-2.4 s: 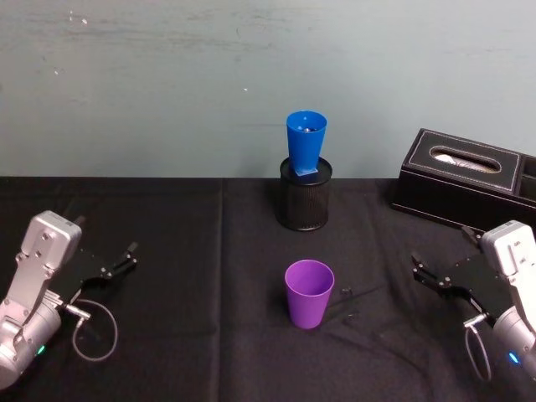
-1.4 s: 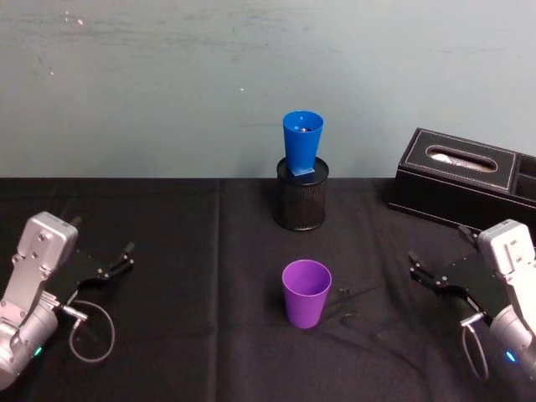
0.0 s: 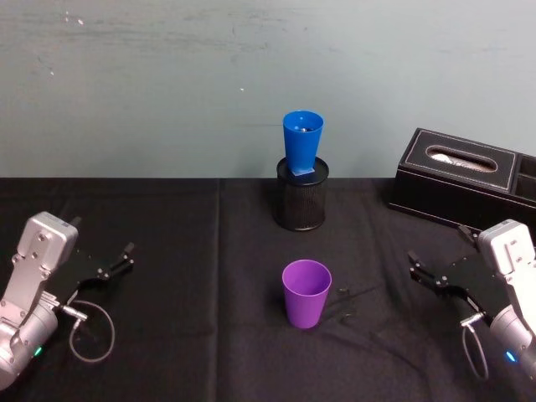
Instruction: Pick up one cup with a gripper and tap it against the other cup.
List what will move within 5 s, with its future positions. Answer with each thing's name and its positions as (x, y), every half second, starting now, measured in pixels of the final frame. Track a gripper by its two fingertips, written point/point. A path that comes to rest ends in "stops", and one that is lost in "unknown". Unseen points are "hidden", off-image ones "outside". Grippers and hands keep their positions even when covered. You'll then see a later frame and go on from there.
right gripper: (410, 253)/(460, 226) (410, 253)/(460, 226) (410, 250)/(460, 224) (405, 271)/(453, 243) (354, 315)/(389, 274) (331, 314)/(361, 272) (307, 313)/(333, 271) (290, 306)/(316, 265) (284, 300)/(311, 261) stops

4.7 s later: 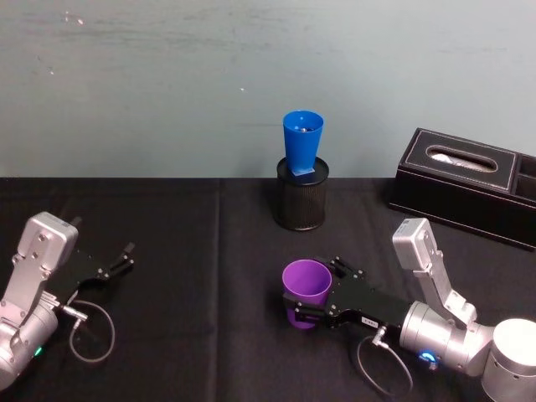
purple plastic cup: (307, 292) (308, 292) (309, 292) (309, 292) (301, 262) (297, 223) (296, 203) stops
right gripper: (283, 299)/(312, 260) (286, 299)/(312, 263) (289, 296)/(309, 268) (289, 296)/(309, 268) (282, 265)/(300, 237) (278, 225)/(293, 194) (276, 204)/(289, 172) stops

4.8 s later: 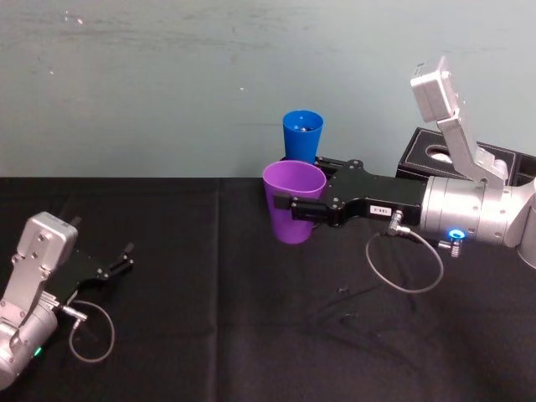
purple plastic cup: (293, 200) (293, 200) (293, 200) (293, 200) (293, 200) (293, 200) (294, 201) (298, 182) (304, 165) (309, 153) (310, 147)
right gripper: (274, 201)/(287, 168) (274, 201)/(287, 168) (274, 201)/(287, 168) (274, 201)/(287, 168) (274, 201)/(287, 168) (274, 201)/(287, 168) (275, 202)/(288, 169) (277, 181)/(294, 151) (283, 161)/(302, 135) (288, 149)/(309, 125) (289, 141)/(311, 119)

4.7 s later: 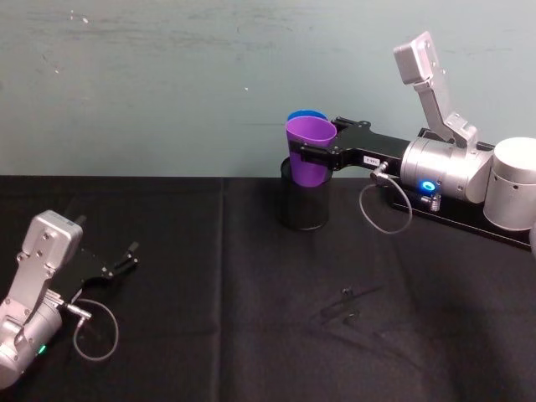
purple plastic cup: (310, 150) (310, 144) (310, 139) (308, 135) (305, 134) (306, 132) (308, 128) (307, 126) (307, 127) (305, 128) (303, 130)
right gripper: (289, 145)/(311, 122) (289, 138)/(311, 117) (290, 132)/(311, 112) (288, 130)/(310, 109) (285, 128)/(307, 108) (286, 125)/(308, 106) (288, 120)/(309, 102) (286, 120)/(308, 101) (286, 120)/(308, 102) (285, 121)/(307, 103) (283, 123)/(304, 104)

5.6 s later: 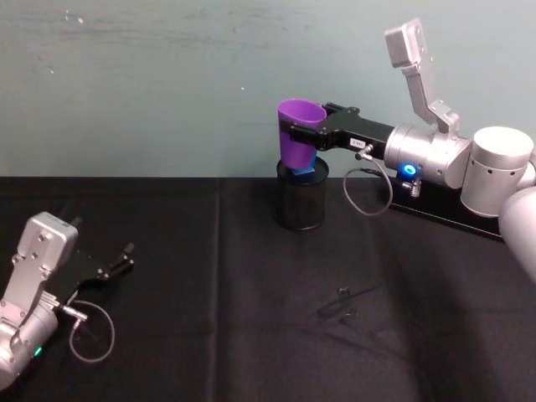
purple plastic cup: (300, 132) (297, 151) (297, 172) (295, 182) (295, 182) (292, 201) (297, 235) (304, 262) (312, 281) (317, 281) (314, 285)
right gripper: (280, 125)/(301, 106) (277, 146)/(298, 123) (275, 168)/(296, 141) (273, 179)/(293, 151) (273, 179)/(294, 151) (270, 200)/(289, 170) (276, 236)/(295, 206) (284, 265)/(304, 233) (292, 285)/(312, 253) (297, 285)/(317, 255) (294, 288)/(314, 259)

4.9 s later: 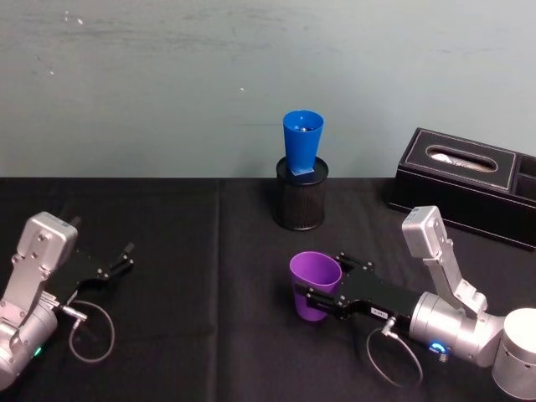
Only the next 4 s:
right gripper: (294, 287)/(314, 259) (294, 289)/(314, 260) (293, 289)/(315, 259) (294, 281)/(318, 249) (296, 266)/(324, 232) (298, 251)/(330, 216) (315, 237)/(353, 210) (335, 224)/(379, 206) (356, 210)/(405, 203)

